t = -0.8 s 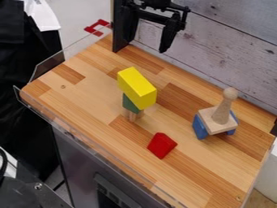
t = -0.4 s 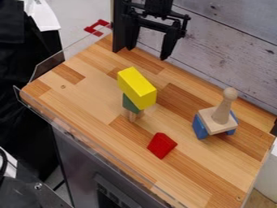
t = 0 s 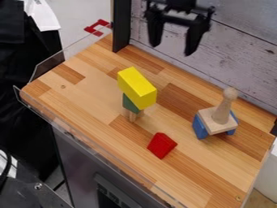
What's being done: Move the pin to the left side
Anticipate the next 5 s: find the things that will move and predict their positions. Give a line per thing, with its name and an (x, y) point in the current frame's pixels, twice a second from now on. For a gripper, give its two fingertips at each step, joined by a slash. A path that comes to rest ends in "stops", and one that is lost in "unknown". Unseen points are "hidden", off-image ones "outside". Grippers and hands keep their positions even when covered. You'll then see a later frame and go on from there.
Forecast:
wooden pin: (224, 107) (224, 107) (224, 107) (224, 107) (224, 107) (224, 107) (224, 107) (224, 107) (224, 107) (222, 106) (210, 73)
black robot gripper: (154, 46)/(187, 55) (172, 50)/(207, 65) (189, 59)/(225, 79) (193, 77)/(228, 98) (202, 85)/(238, 112) (205, 87)/(241, 113) (205, 86)/(240, 110) (204, 85)/(240, 107) (207, 94)/(238, 113) (210, 98)/(232, 111) (200, 67)/(216, 74)

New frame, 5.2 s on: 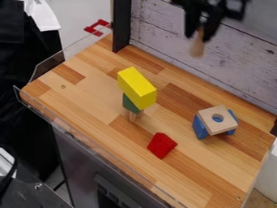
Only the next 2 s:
wooden pin: (199, 41) (168, 62) (161, 82) stops
black robot gripper: (189, 37)/(206, 41) (159, 57)/(174, 60) (152, 75)/(167, 79) (156, 71)/(179, 78) (159, 66)/(191, 77)

